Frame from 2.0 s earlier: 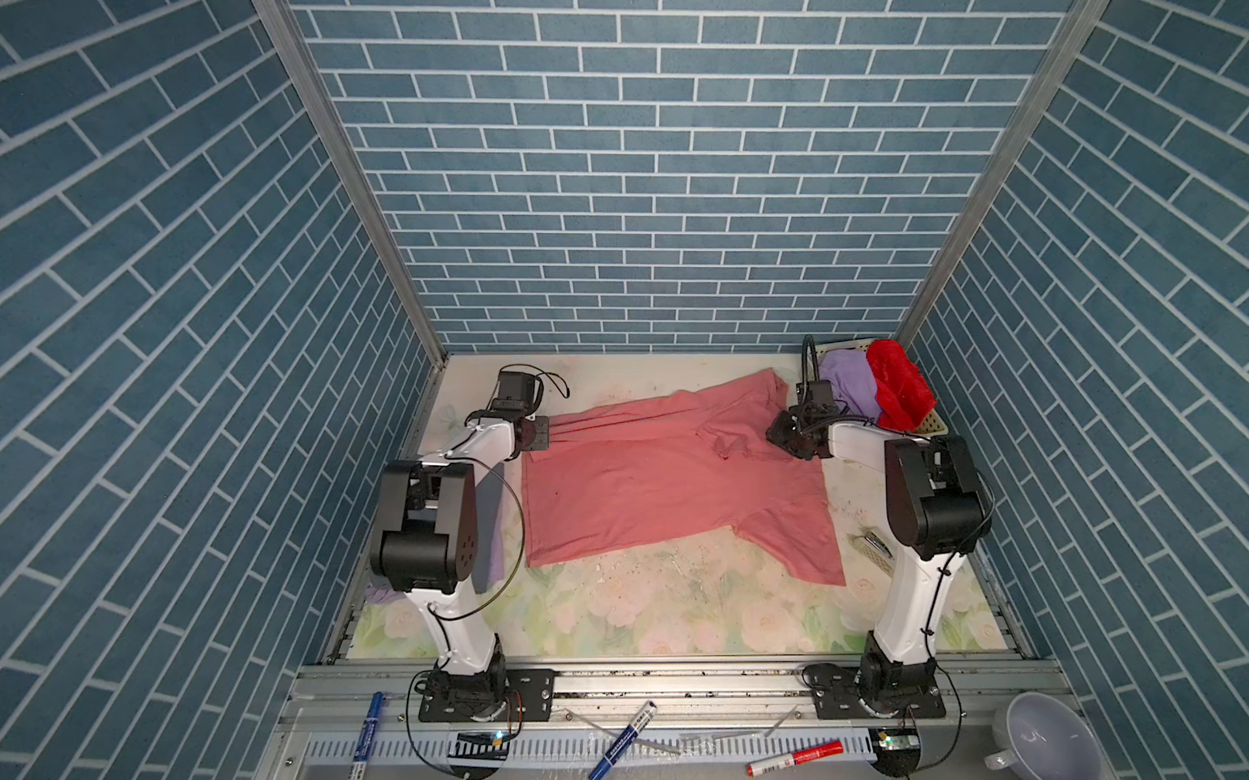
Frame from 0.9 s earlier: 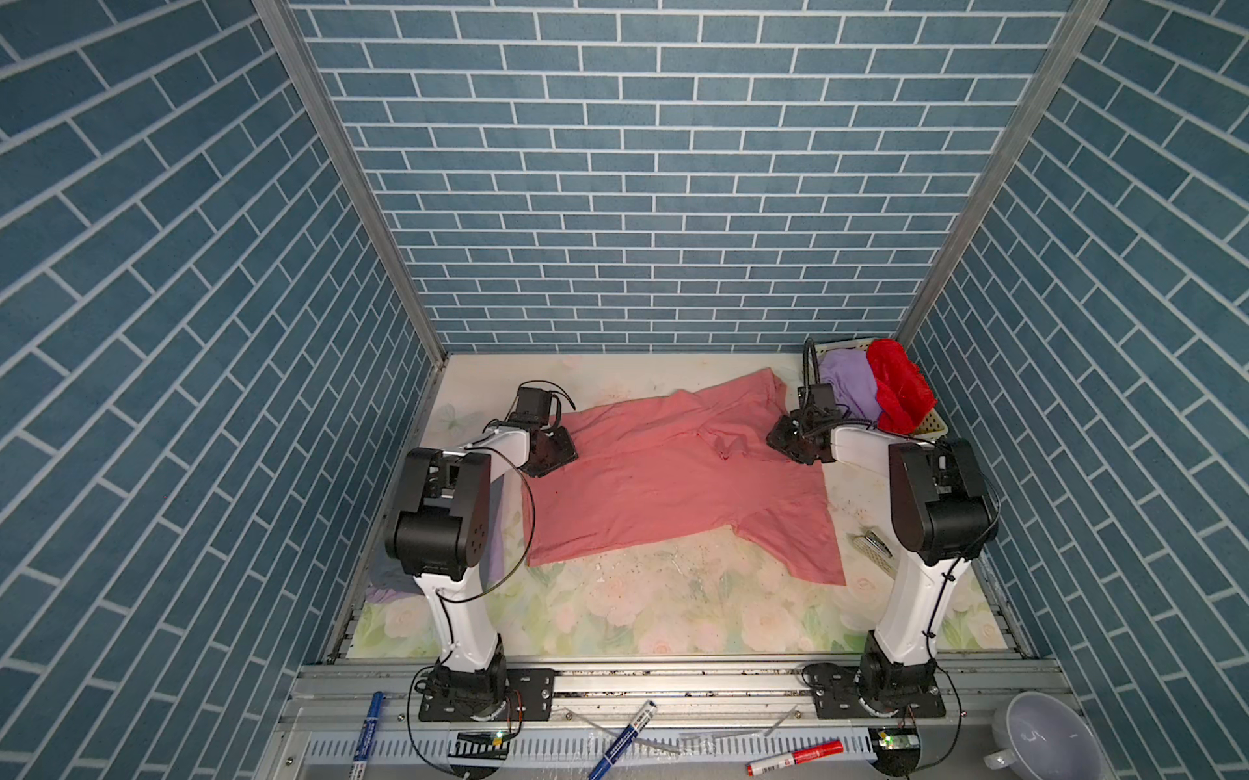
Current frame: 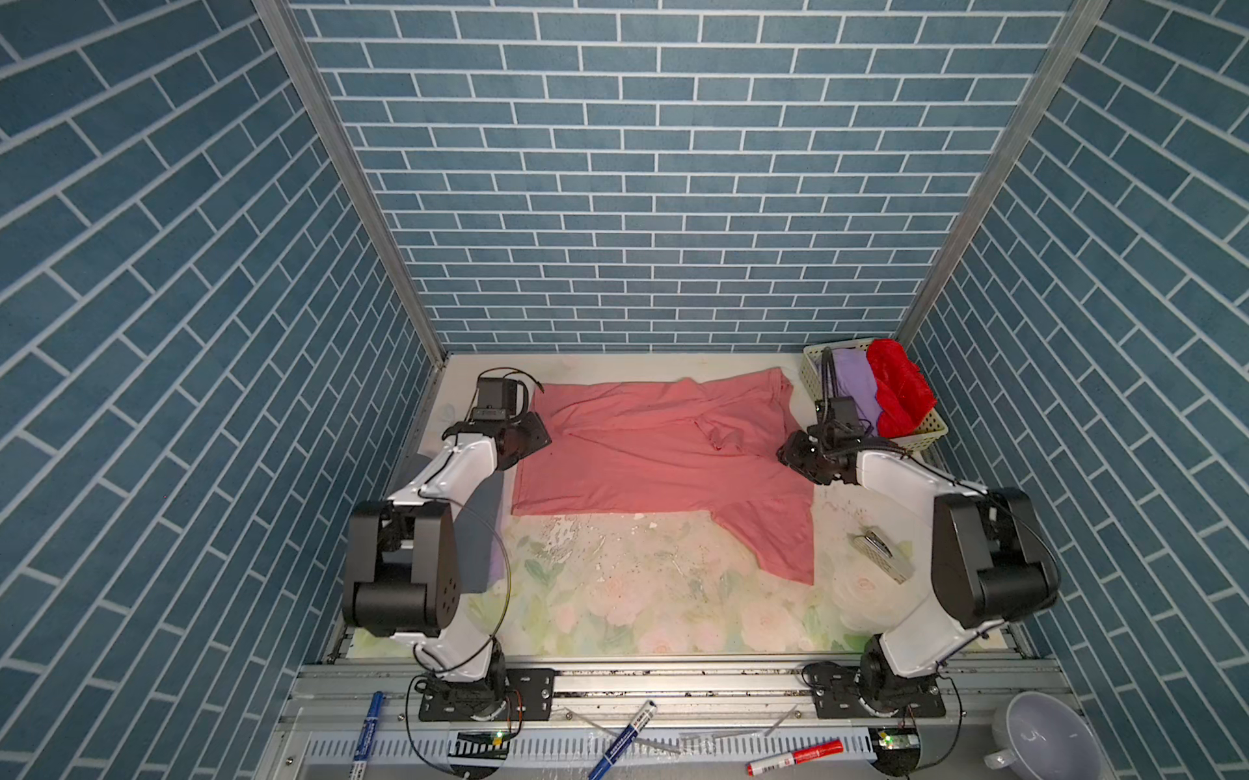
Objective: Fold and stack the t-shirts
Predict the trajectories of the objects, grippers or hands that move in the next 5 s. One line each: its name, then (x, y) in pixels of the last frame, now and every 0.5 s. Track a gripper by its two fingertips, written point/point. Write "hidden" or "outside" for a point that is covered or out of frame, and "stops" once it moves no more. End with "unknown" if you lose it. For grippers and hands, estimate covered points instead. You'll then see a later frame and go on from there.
pink t-shirt: (683, 456) (683, 456) (683, 456) (681, 456) (673, 448) (663, 437) stops
robot's left gripper: (522, 447)/(546, 434) (513, 511)/(536, 496) (524, 499)/(532, 493) (532, 498)/(533, 497) (526, 509)/(527, 509) (534, 462)/(535, 462) (525, 451)/(526, 450) (521, 443)/(522, 442) (511, 441)/(528, 427) (556, 445)/(576, 435) (554, 448)/(572, 436)
robot's right gripper: (778, 453)/(796, 465) (803, 525)/(830, 544) (804, 561)/(829, 581) (796, 561)/(797, 562) (805, 505)/(806, 506) (790, 392)/(791, 393) (780, 382)/(781, 382) (777, 383)/(778, 383) (762, 381)/(780, 390) (731, 394)/(748, 402) (720, 410)/(735, 417)

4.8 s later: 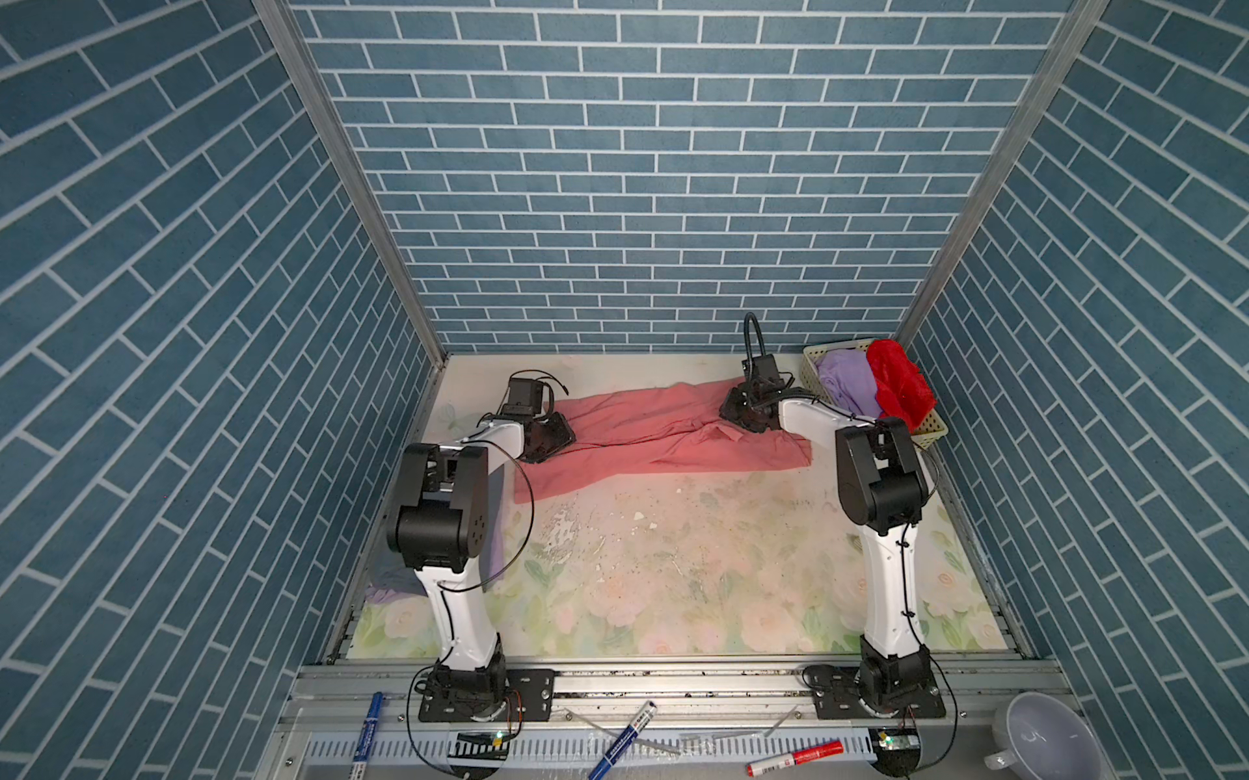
pink t-shirt: (660, 433) (656, 438) (658, 459) (666, 489) (670, 491) (677, 495) (695, 503) (697, 508) (695, 506) (691, 499) (686, 491)
robot's left gripper: (556, 445)/(574, 434) (553, 437)/(572, 426) (566, 407)/(583, 398) (552, 406)/(574, 397) (546, 439)/(567, 430) (566, 432)/(584, 423) (648, 399)/(666, 394) (623, 407)/(645, 406) (638, 441)/(659, 438) (665, 416)/(684, 413) (633, 428)/(657, 428)
robot's right gripper: (720, 408)/(737, 416) (719, 421)/(734, 428) (685, 497)/(702, 500) (684, 491)/(704, 492) (676, 496)/(696, 496) (680, 507)/(699, 508) (678, 524)/(697, 525) (675, 532)/(696, 532) (694, 547)/(716, 549) (666, 546)/(686, 546) (684, 530)/(709, 528)

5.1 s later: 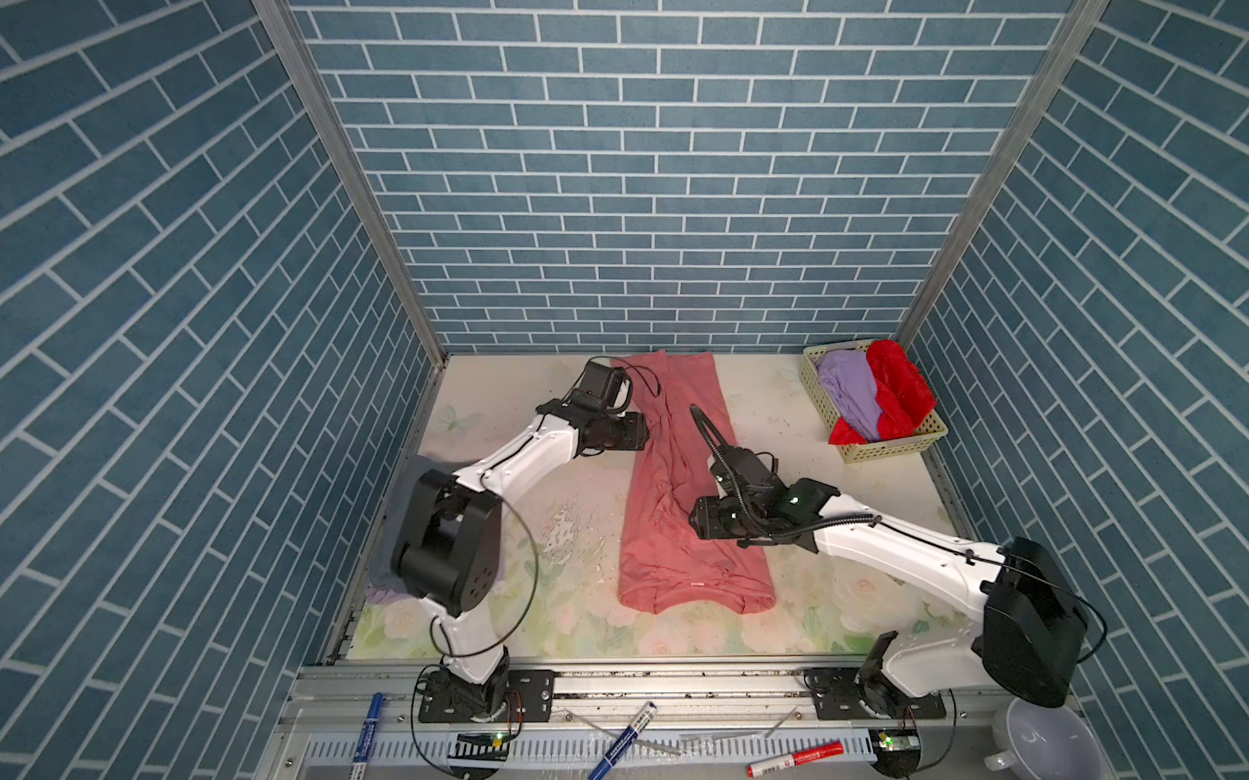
pink t-shirt: (685, 489) (687, 487) (687, 487) (683, 486) (679, 471) (675, 439) stops
robot's left gripper: (623, 435)/(648, 435) (590, 566)/(617, 560) (629, 588)/(652, 581) (647, 606)/(649, 606) (642, 554)/(644, 553) (644, 463)/(646, 462) (610, 426)/(623, 414) (611, 455)/(627, 443) (598, 534)/(634, 513) (622, 521)/(645, 505) (635, 505)/(636, 504)
robot's right gripper: (690, 519)/(716, 518) (743, 546)/(776, 556) (744, 574)/(774, 587) (748, 583)/(749, 584) (727, 516)/(728, 516) (715, 442)/(716, 443) (720, 399)/(736, 413) (718, 428)/(733, 439) (730, 491)/(751, 507) (722, 491)/(738, 508) (729, 490)/(730, 491)

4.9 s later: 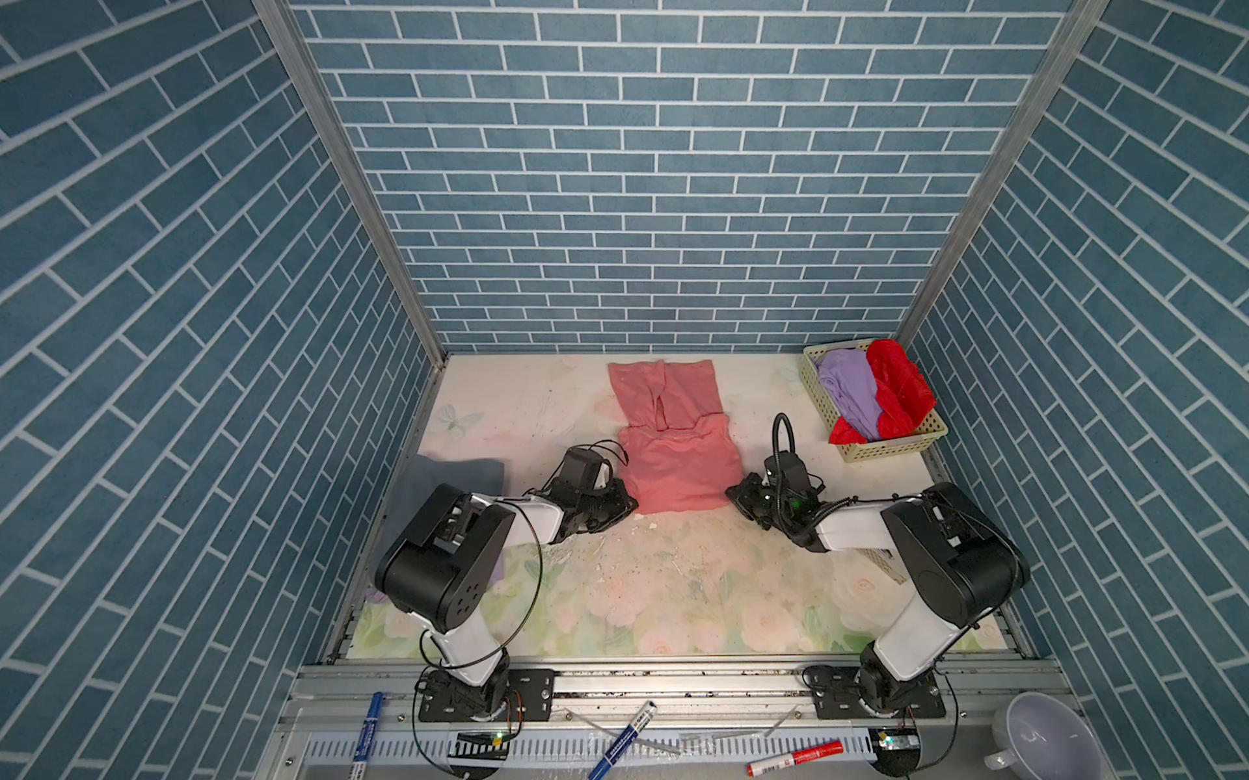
pink t-shirt: (675, 437) (671, 463) (664, 453) (666, 439) (666, 435) (665, 436) (665, 433) stops
robot's left gripper: (635, 506)/(637, 504) (630, 518)/(631, 517) (635, 489)/(637, 489) (619, 431)/(622, 429) (594, 411)/(607, 397) (636, 411)/(654, 398) (633, 420)/(648, 405) (617, 420)/(629, 404) (595, 430)/(613, 414) (617, 457)/(633, 445) (648, 458)/(652, 454)
robot's right gripper: (728, 491)/(729, 492) (731, 515)/(733, 515) (715, 457)/(716, 458) (701, 395)/(706, 398) (698, 375)/(713, 386) (683, 387)/(695, 396) (682, 396)/(694, 404) (691, 384)/(704, 391) (718, 380)/(740, 393) (694, 437)/(712, 459) (676, 438)/(687, 463)

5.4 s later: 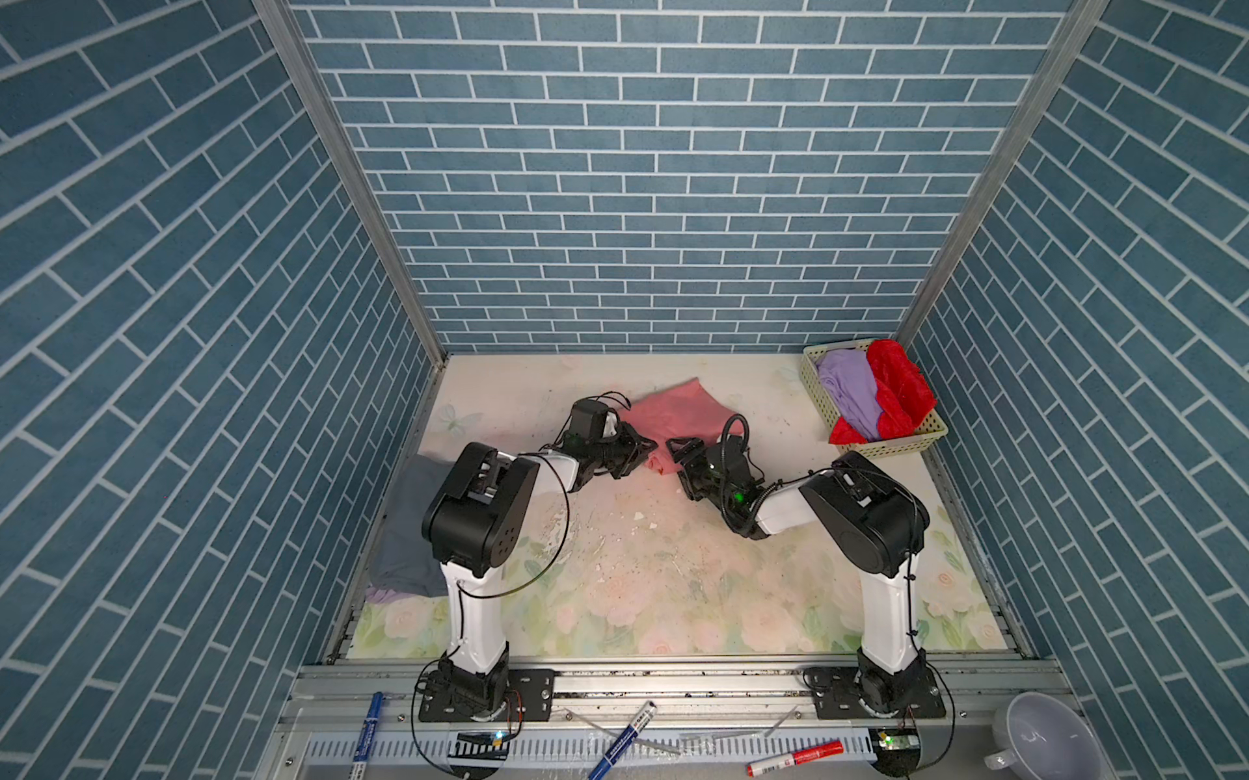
pink t-shirt: (677, 425) (680, 428) (677, 429) (676, 429) (671, 429) (656, 433) (599, 473) (528, 520) (493, 527) (479, 522) (468, 521)
robot's left gripper: (655, 448)/(657, 444) (653, 458)/(663, 445) (633, 469)/(659, 444) (636, 477)/(655, 444) (652, 464)/(662, 435) (652, 441)/(654, 439) (585, 469)/(588, 469) (511, 501)/(515, 502) (479, 495)/(484, 496) (472, 482)/(477, 483) (442, 491)/(447, 492)
robot's right gripper: (667, 442)/(676, 467) (660, 450)/(661, 452) (664, 446)/(664, 449) (664, 449)/(665, 452) (661, 441)/(662, 444) (657, 446)/(662, 460) (680, 437)/(697, 448) (728, 423)/(747, 435) (735, 428)/(753, 441) stops

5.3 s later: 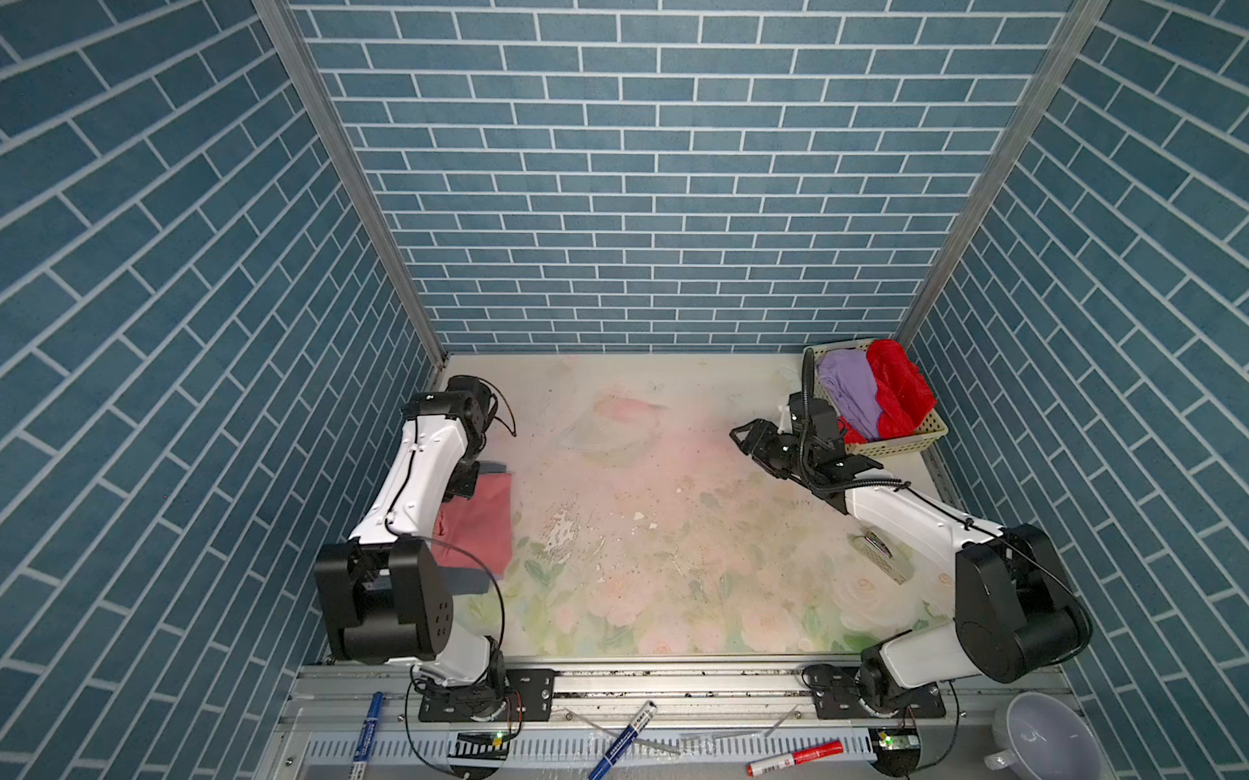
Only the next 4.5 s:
pink t-shirt: (461, 521) (437, 519) (433, 525) (427, 528) stops
robot's left gripper: (425, 499)/(429, 500) (372, 498)/(410, 506) (381, 479)/(439, 465) (423, 514)/(466, 480) (426, 484)/(467, 450) (452, 444)/(503, 431) (474, 477)/(522, 471) (477, 458)/(525, 454) stops
robot's right gripper: (733, 432)/(749, 445) (733, 434)/(748, 448) (734, 434)/(750, 448) (750, 442)/(768, 457) (814, 414)/(855, 433) (873, 413)/(928, 434) (866, 444)/(917, 465) (854, 439)/(904, 454) (838, 460)/(887, 469) (838, 454)/(886, 463)

